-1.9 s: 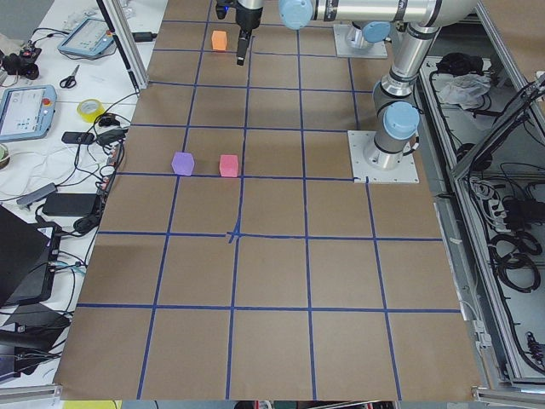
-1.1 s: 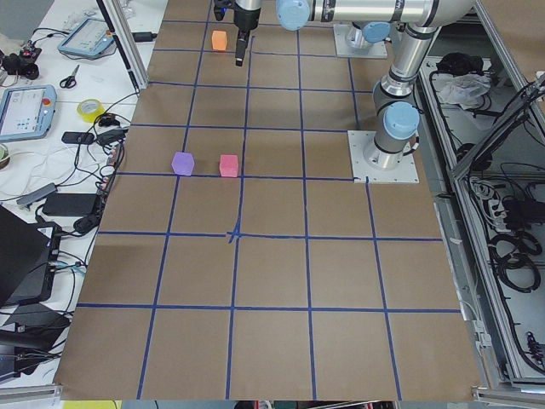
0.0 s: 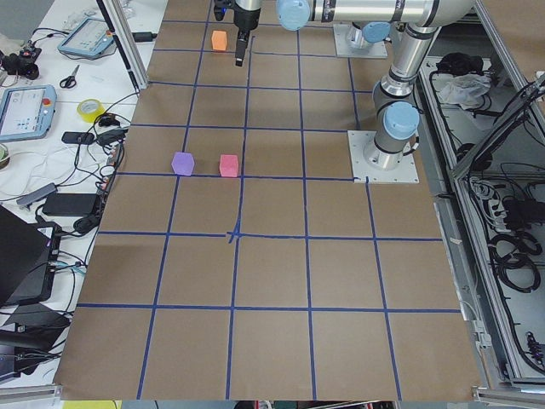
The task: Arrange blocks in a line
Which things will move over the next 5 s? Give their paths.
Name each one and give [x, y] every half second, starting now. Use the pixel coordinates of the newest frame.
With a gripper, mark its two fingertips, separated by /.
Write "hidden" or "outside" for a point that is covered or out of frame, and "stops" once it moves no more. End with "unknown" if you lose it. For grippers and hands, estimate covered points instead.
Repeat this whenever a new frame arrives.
orange block: [220, 40] [220, 40] [220, 40] [220, 40] [220, 40] [220, 41] [220, 41] [217, 48] [213, 55] [210, 64] [211, 77]
robot's left gripper: [239, 66]/[242, 50] [238, 67]/[241, 51] [238, 68]/[241, 52] [237, 69]/[241, 53] [237, 69]/[241, 53] [237, 69]/[241, 53] [238, 68]/[241, 53] [237, 69]/[241, 53] [238, 69]/[241, 53] [237, 72]/[240, 56] [235, 78]/[238, 61]
robot's right gripper: outside outside [228, 13]/[232, 3] [216, 39]/[220, 29] [214, 48]/[217, 37] [215, 48]/[218, 38] [215, 48]/[218, 37] [218, 50]/[220, 43] [213, 53]/[214, 46] [210, 73]/[211, 66] [210, 90]/[211, 82]

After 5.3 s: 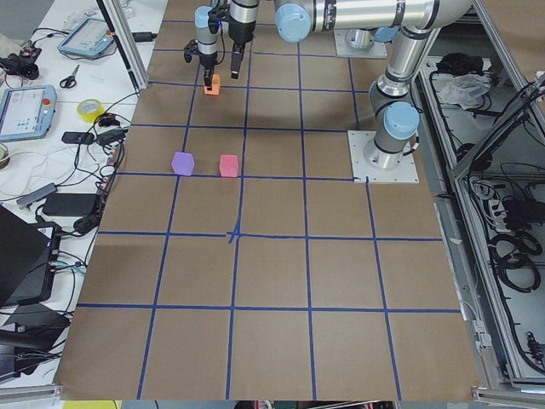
robot's left gripper: [234, 79]/[238, 62] [234, 79]/[237, 63] [234, 79]/[237, 63] [232, 79]/[236, 63] [230, 78]/[234, 62] [225, 76]/[227, 59] [217, 69]/[218, 52] [207, 70]/[209, 55] [208, 83]/[211, 68] [210, 89]/[212, 75] [211, 94]/[212, 81]
robot's right gripper: [210, 93]/[212, 85] [211, 94]/[213, 86] [211, 94]/[214, 86] [210, 91]/[213, 78] [212, 48]/[216, 36] outside outside stops

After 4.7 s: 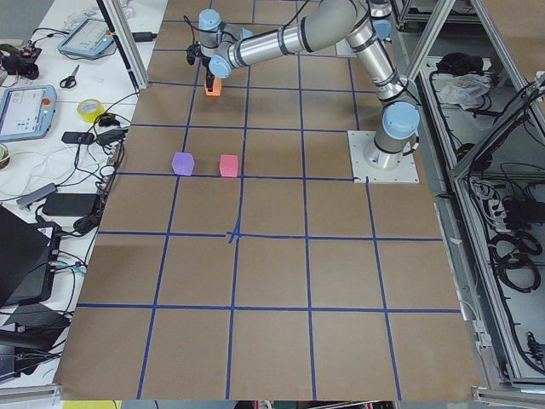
orange block: [213, 85] [210, 82] [204, 84] [194, 99] [193, 119] [196, 142] [200, 156] [204, 159] [208, 161] stops
robot's left gripper: [210, 92]/[212, 78] [210, 92]/[211, 83] [203, 86]/[203, 77] [192, 104]/[192, 95] [190, 133]/[191, 122] [192, 154]/[194, 142] [197, 166]/[199, 154] [203, 169]/[204, 157] stops

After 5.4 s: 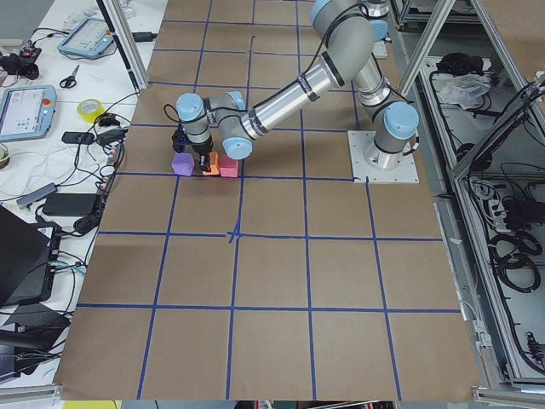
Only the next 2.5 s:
robot's left gripper: [208, 171]/[209, 160] [206, 172]/[207, 156] [203, 153]/[206, 135] [214, 106]/[218, 88] [238, 61]/[241, 45] [254, 54]/[257, 38]

